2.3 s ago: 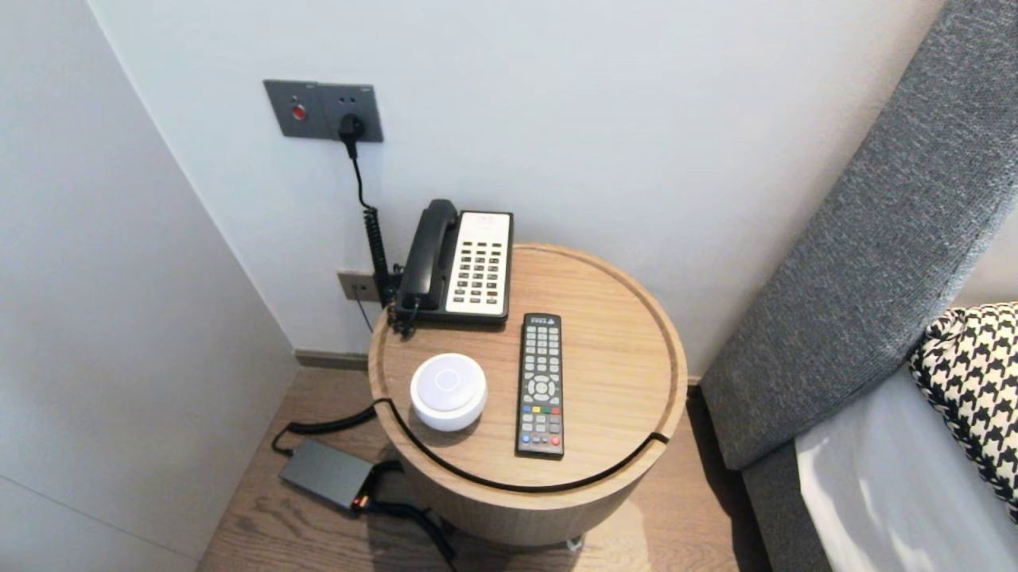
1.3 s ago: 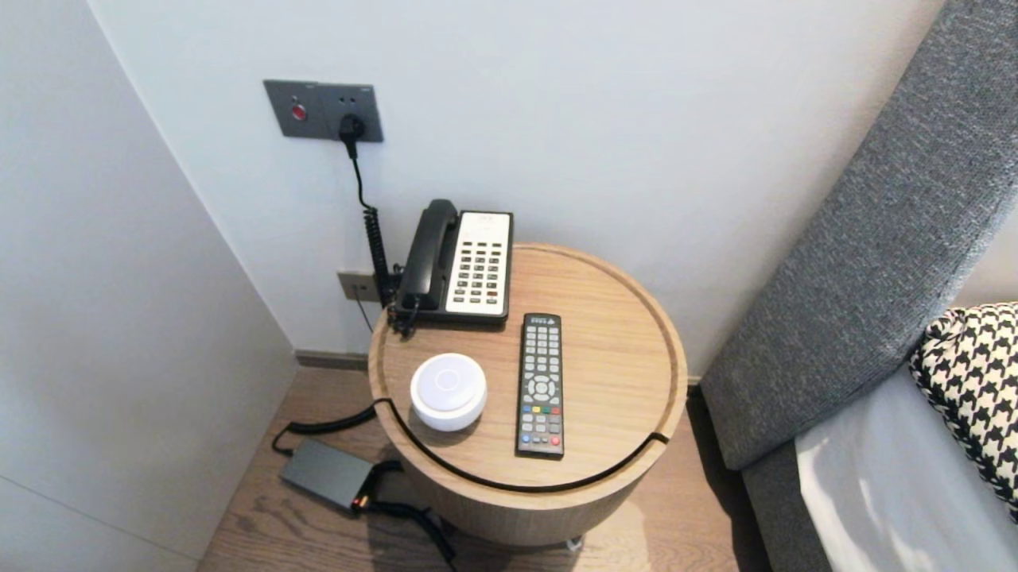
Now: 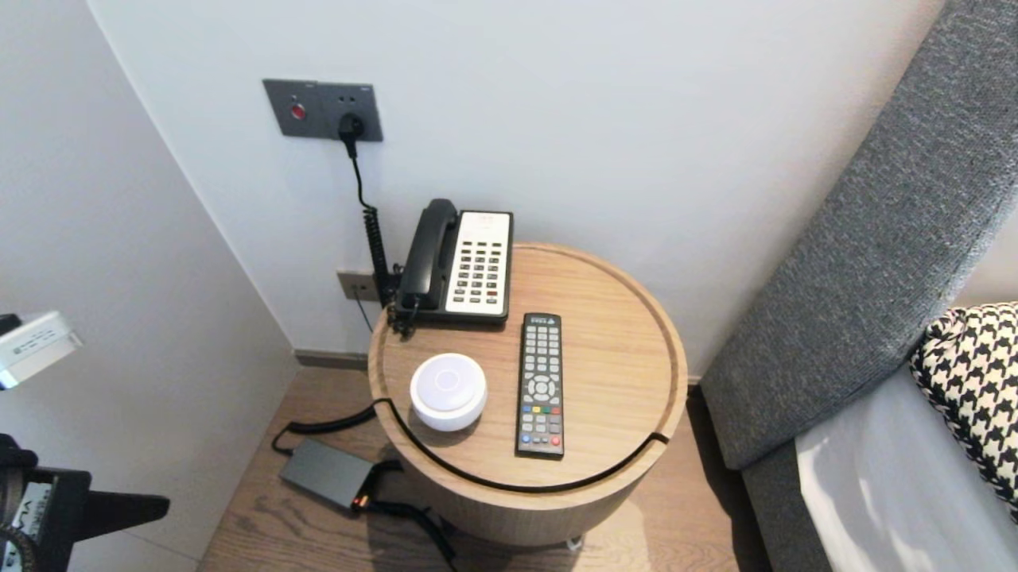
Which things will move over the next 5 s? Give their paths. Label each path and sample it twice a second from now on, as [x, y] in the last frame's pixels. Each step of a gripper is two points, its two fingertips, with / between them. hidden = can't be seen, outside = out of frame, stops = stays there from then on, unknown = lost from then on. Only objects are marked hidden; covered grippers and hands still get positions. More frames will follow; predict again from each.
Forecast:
wooden nightstand drawer: [515, 483] [515, 483] [515, 483] [515, 483] [515, 483] [515, 483] [515, 494] [513, 515] [511, 529] [509, 544] [507, 553]
robot's left gripper: [164, 508]/[166, 508] [329, 488]/[331, 488] [448, 497]/[450, 497] [480, 477]/[482, 477] [490, 478]/[491, 478] [493, 484]/[494, 485] [489, 501]/[490, 501] [486, 532]/[488, 533] outside outside outside

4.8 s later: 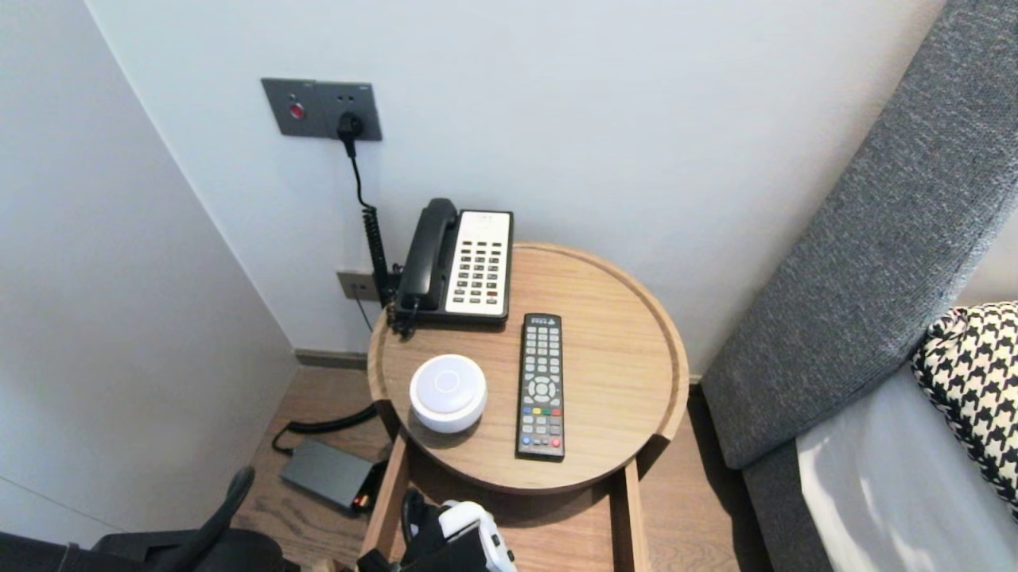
robot's left gripper: outside outside outside [470, 448]/[472, 448] [388, 352]/[390, 352] [375, 354]/[390, 354] [379, 357]/[445, 360] [396, 361]/[478, 368] [415, 352]/[503, 361] [411, 354]/[500, 367] [420, 366]/[508, 379]

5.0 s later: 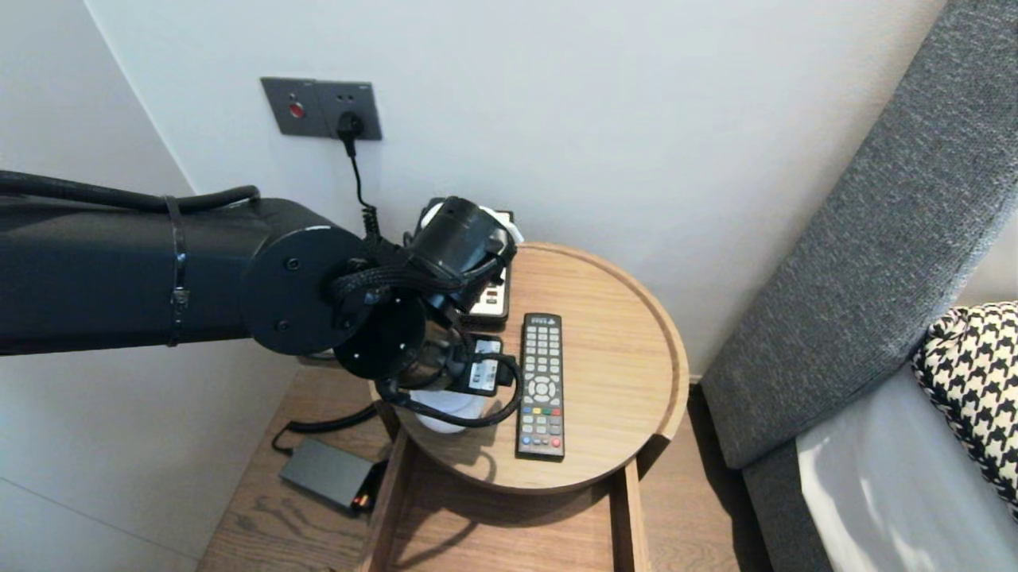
round white device: [449, 392] [449, 392] [449, 392] [449, 392] [449, 393] [448, 397] [437, 435] [418, 526] hidden hidden hidden
robot's left gripper: [420, 366]/[508, 379] [414, 381]/[502, 395] [414, 388]/[501, 402] [418, 389]/[503, 404] [419, 388]/[502, 402] [423, 394]/[492, 406] [414, 423]/[493, 443] [394, 518]/[476, 556] [411, 538]/outside [417, 558]/outside [426, 561]/outside

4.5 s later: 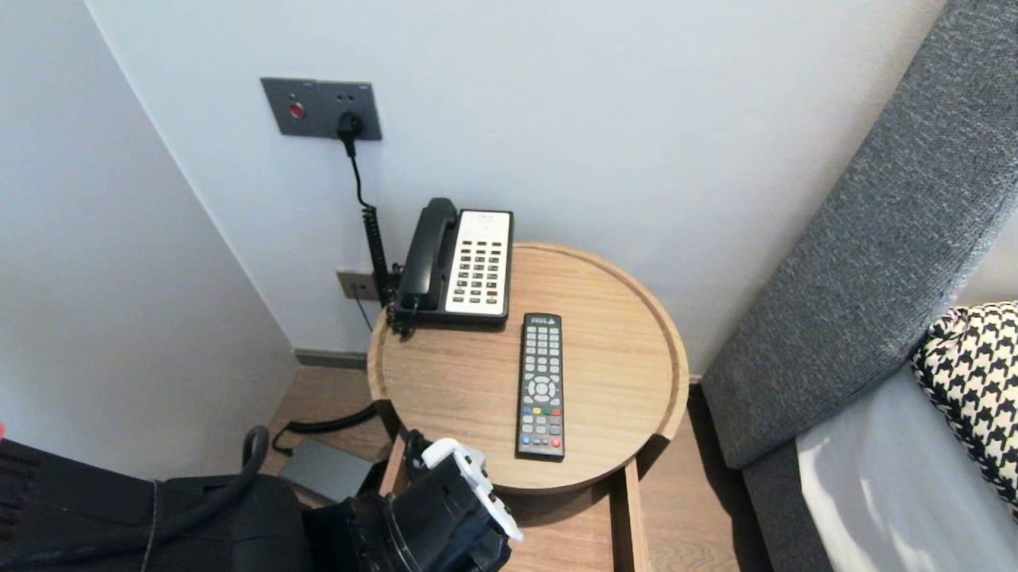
robot's left gripper: [415, 557]/outside [427, 560]/outside [426, 559]/outside [425, 561]/outside [426, 562]/outside [425, 566]/outside [426, 564]/outside [426, 560]/outside [422, 531]/outside [402, 526]/[450, 548] [406, 472]/[407, 473]

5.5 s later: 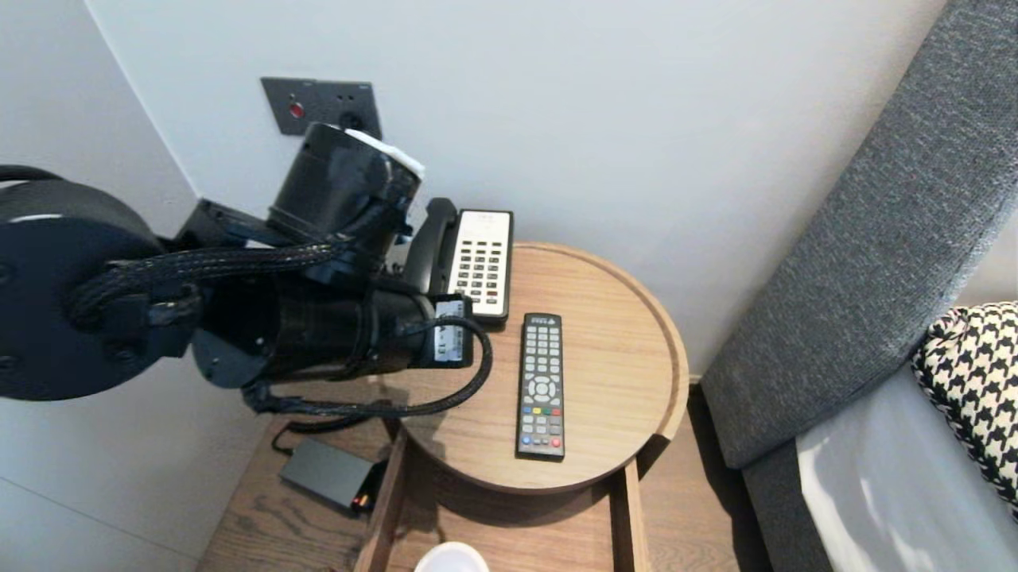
black remote control: [541, 386] [541, 386] [541, 386] [541, 386] [541, 386] [547, 389] [529, 377] [507, 367] [450, 420] [401, 535] hidden
robot's left gripper: [456, 340]/[458, 340] [500, 345]/[530, 345] [505, 355]/[570, 356] [516, 361]/[593, 363] [520, 369]/[587, 372] [534, 377]/[574, 379] [531, 355]/[574, 357] [490, 343]/[540, 346] [439, 398]/[495, 408] [400, 514]/[464, 536] outside

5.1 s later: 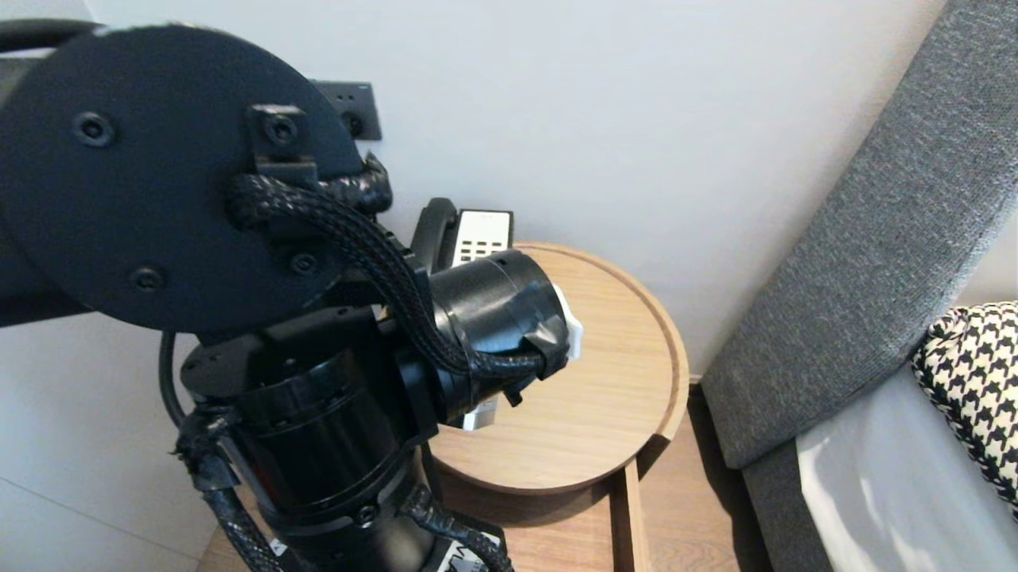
robot's left gripper: outside outside outside outside outside outside outside [507, 562]/outside [516, 563]/outside [519, 567]/outside [534, 558]/outside

